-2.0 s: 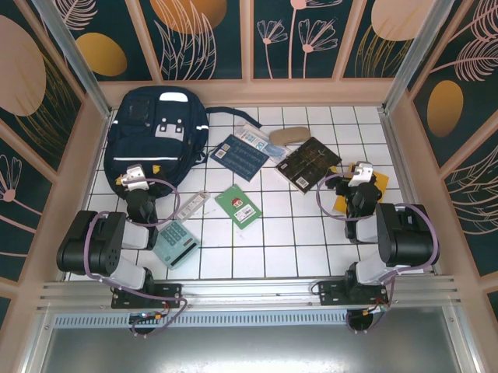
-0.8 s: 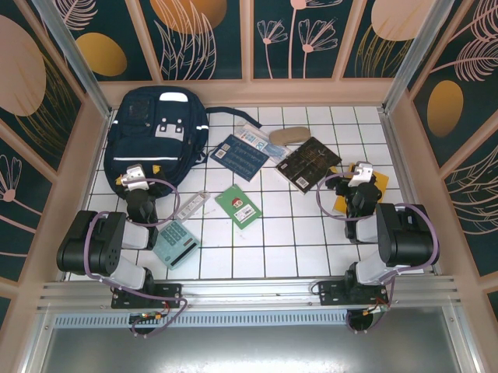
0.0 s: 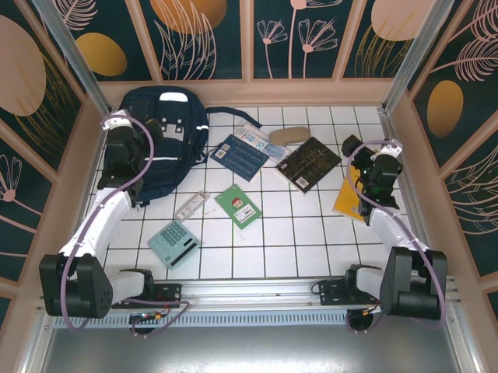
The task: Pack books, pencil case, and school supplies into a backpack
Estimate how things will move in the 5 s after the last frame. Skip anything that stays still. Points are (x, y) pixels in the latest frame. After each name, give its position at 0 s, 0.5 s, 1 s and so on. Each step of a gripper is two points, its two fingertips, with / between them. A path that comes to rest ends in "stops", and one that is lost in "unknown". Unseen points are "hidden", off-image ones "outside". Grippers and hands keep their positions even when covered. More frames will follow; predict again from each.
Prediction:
navy blue backpack: (156, 141) (156, 141) (156, 141) (166, 141) (176, 141) (192, 148) (205, 157) (205, 158) (204, 157) (203, 156) (200, 156)
clear plastic pencil case: (192, 206) (192, 206) (192, 206) (193, 207) (194, 207) (216, 222) (238, 237) stops
left gripper: (119, 138)/(150, 122) (171, 146)/(189, 154) (195, 158)/(202, 160) (210, 153)/(215, 155) (225, 148)/(229, 150) (243, 154)/(246, 156) (245, 157)/(253, 161) (232, 152)/(246, 158) (240, 159)/(251, 165) (249, 162)/(256, 167) (247, 164)/(251, 166)
right gripper: (353, 138)/(385, 153) (309, 136)/(331, 148) (295, 142)/(316, 148) (294, 143)/(315, 148) (294, 144)/(315, 149) (293, 146)/(314, 150) (286, 149)/(304, 152) (271, 151)/(283, 155) (267, 147)/(272, 158) (269, 150)/(276, 161) (265, 155)/(272, 166)

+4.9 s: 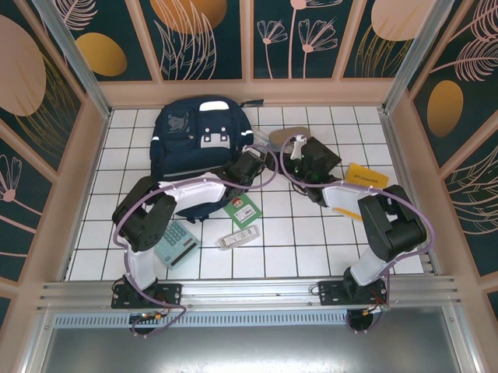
right gripper: (266, 154)/(273, 165) (260, 159)/(265, 170) (253, 161)/(257, 171) (250, 158)/(254, 167) (250, 161)/(254, 170) (250, 161)/(254, 169) (249, 159)/(252, 166) (249, 159)/(251, 165) stops

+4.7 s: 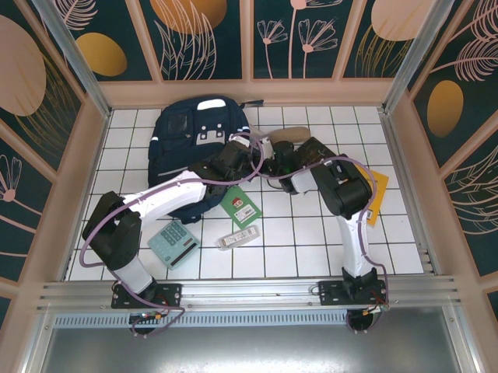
left gripper: (245, 159)/(248, 162) (240, 155)/(243, 157) (235, 150)/(238, 152) (233, 148)/(236, 150) (233, 147)/(236, 150) (233, 147)/(236, 149) (233, 147)/(236, 149) (231, 145)/(236, 149) (228, 143)/(236, 148) (222, 141)/(233, 148) (210, 143)/(224, 150)
right gripper: (247, 162)/(250, 166) (245, 161)/(247, 165) (242, 160)/(244, 163) (243, 156)/(245, 159) (243, 155)/(244, 158) (242, 158)/(243, 161) (241, 162)/(242, 166) (238, 167)/(241, 173) (234, 172)/(239, 182) (229, 176)/(237, 190) (224, 180)/(234, 193)

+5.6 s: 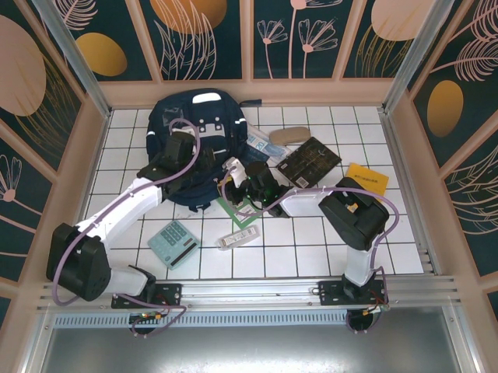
left gripper: (195, 145)/(212, 152) (218, 150)/(234, 154) (241, 154)/(256, 156) (254, 157)/(269, 157) (254, 156)/(269, 156) (253, 156)/(268, 156) (247, 160)/(261, 161) (232, 166)/(245, 167) (218, 173)/(230, 172) (217, 177)/(225, 176) (215, 179)/(220, 179)
right gripper: (219, 184)/(231, 197) (241, 174)/(251, 186) (263, 163)/(271, 175) (276, 157)/(283, 169) (276, 156)/(283, 169) (276, 156)/(283, 169) (272, 155)/(280, 168) (254, 160)/(260, 171) (236, 166)/(240, 174) (230, 171)/(233, 176) (229, 171)/(231, 175)

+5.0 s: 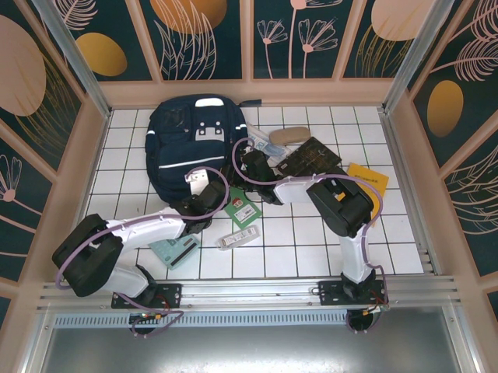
left gripper: (215, 179)/(220, 179) (216, 179)/(220, 179) (204, 178)/(208, 179) (192, 178)/(196, 179) (188, 181)/(192, 182) (188, 185)/(193, 186) (187, 186)/(193, 187) (186, 186)/(192, 188) (185, 187)/(192, 188) (182, 186)/(189, 187) (179, 185)/(186, 187)
right gripper: (229, 171)/(231, 175) (229, 171)/(231, 175) (234, 163)/(236, 167) (239, 155)/(241, 160) (231, 157)/(233, 162) (215, 164)/(217, 171) (219, 165)/(221, 171) (223, 167)/(225, 171) (227, 168)/(230, 172) (233, 159)/(236, 163) (240, 150)/(242, 155)

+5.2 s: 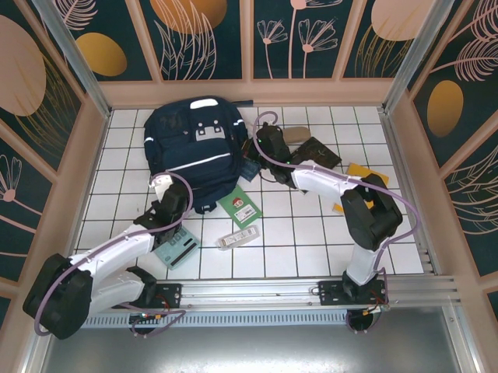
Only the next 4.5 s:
left gripper: (177, 185)/(184, 186) (178, 175)/(193, 182) (185, 181)/(199, 188) (184, 185)/(200, 192) (184, 185)/(199, 191) (183, 184)/(199, 191) (179, 188)/(190, 192) stops
right gripper: (242, 147)/(244, 152) (228, 157)/(228, 165) (225, 171)/(228, 182) (221, 170)/(232, 187) (222, 169)/(229, 181) (223, 169)/(226, 174) (236, 157)/(238, 161) (215, 163)/(219, 171) (206, 178)/(212, 188) (202, 184)/(209, 192)

